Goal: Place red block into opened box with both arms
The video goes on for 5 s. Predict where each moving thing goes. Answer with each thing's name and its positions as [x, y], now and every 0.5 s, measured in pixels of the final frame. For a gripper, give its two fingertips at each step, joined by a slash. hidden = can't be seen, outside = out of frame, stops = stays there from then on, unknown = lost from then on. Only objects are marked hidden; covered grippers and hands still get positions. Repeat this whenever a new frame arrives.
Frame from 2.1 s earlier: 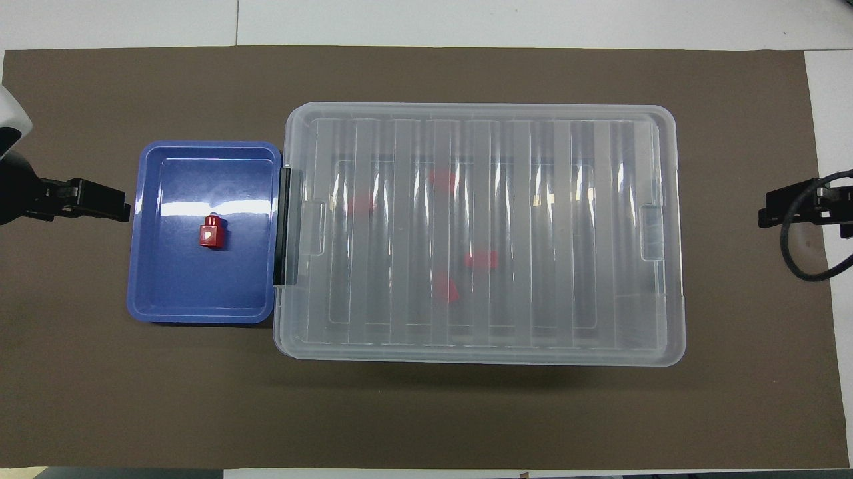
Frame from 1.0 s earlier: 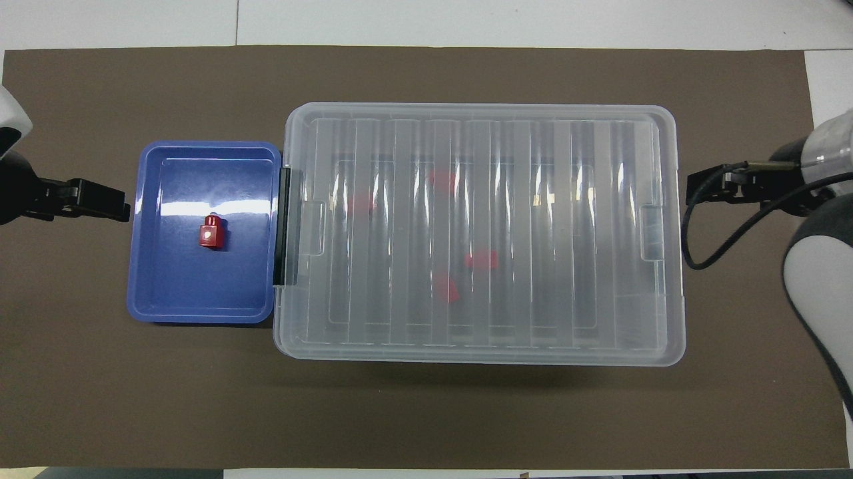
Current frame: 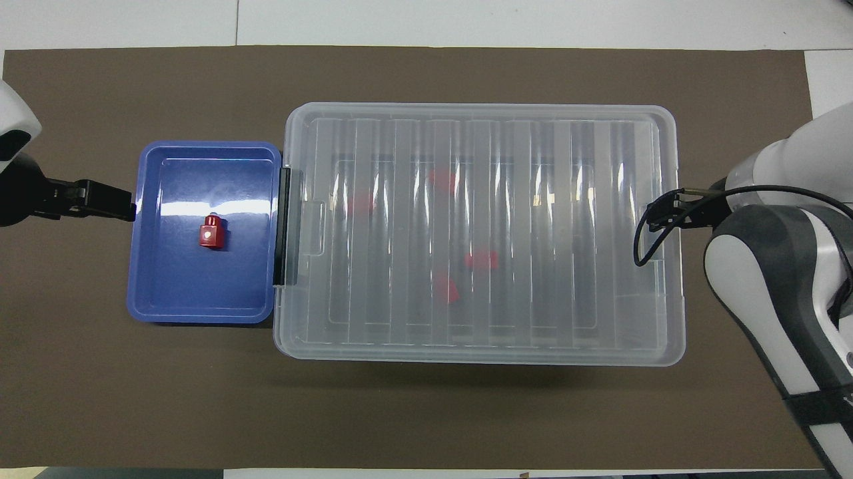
red block: [211, 233] [211, 233] [211, 233] [211, 233] [211, 232] [201, 229] [194, 220] [320, 249] [364, 253] [364, 261] [363, 265]
clear ribbed plastic lid: [481, 233] [483, 233] [521, 234] [557, 234] [586, 236] [605, 237] [616, 237] stops
robot's left gripper: [126, 208]/[55, 208] [171, 211]/[110, 210] [212, 227]/[161, 227] [230, 231]/[184, 231] [222, 234]/[199, 234] [206, 231]/[188, 232] [200, 222]/[178, 222] [321, 247]/[299, 249] [366, 251]/[347, 252] [371, 257]/[353, 259] [382, 258]/[341, 262]
robot's right gripper: [714, 233]/[656, 225] [722, 239]/[665, 231] [761, 238]/[704, 232] [800, 234]/[742, 231] [830, 237]/[772, 237] [849, 237]/[790, 239] outside/[800, 241] outside/[816, 222] outside/[823, 234] outside/[807, 235] outside/[803, 235]

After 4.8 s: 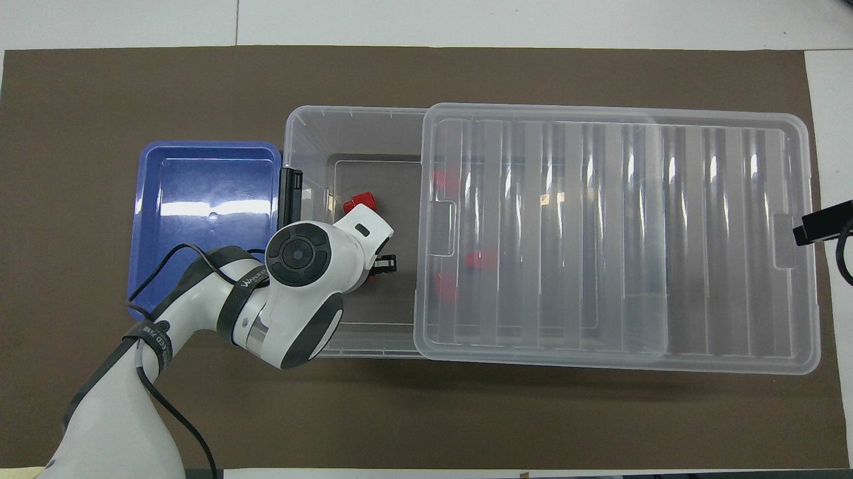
clear ribbed plastic lid: [616, 237] [616, 237] [616, 237] [616, 237] [616, 237] [615, 237] [607, 237] [562, 235] [521, 234] [500, 233] [487, 233]
robot's left gripper: [376, 263]/[351, 265] [378, 250]/[329, 255] [340, 250]/[281, 259] [257, 231]/[196, 241] [169, 208]/[103, 213] [135, 199]/[64, 200] [140, 210]/[69, 211] [140, 211]/[69, 212] [140, 211]/[69, 211] [138, 210]/[67, 208] [123, 209]/[52, 208]
robot's right gripper: outside/[803, 235] outside/[802, 235] outside/[796, 235] outside outside [838, 231]/[838, 231] [805, 228]/[804, 228] [752, 224]/[752, 224] [715, 223]/[715, 223] [694, 224]/[693, 223] [683, 224]/[682, 224]

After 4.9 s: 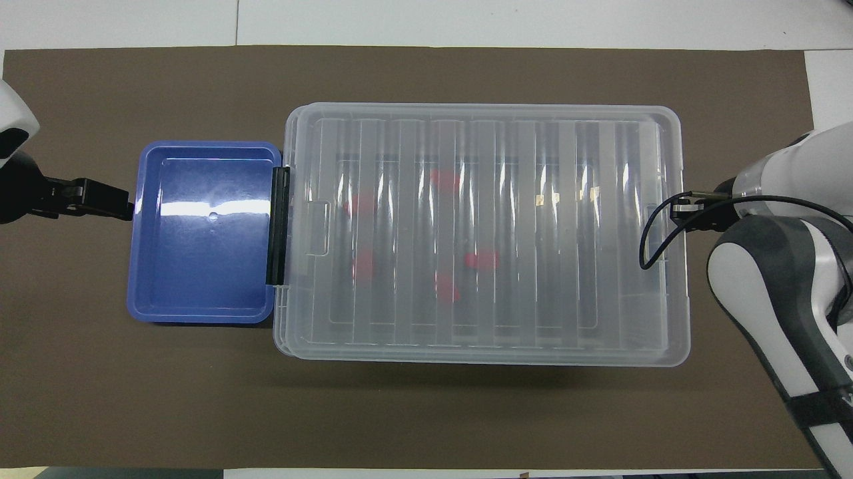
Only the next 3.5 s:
robot's right gripper: [683, 224]/[683, 224] [680, 224]/[679, 224] [678, 223]/[678, 223] [761, 226]/[761, 225] [811, 242]/[777, 238] [837, 217]/[762, 209] stops

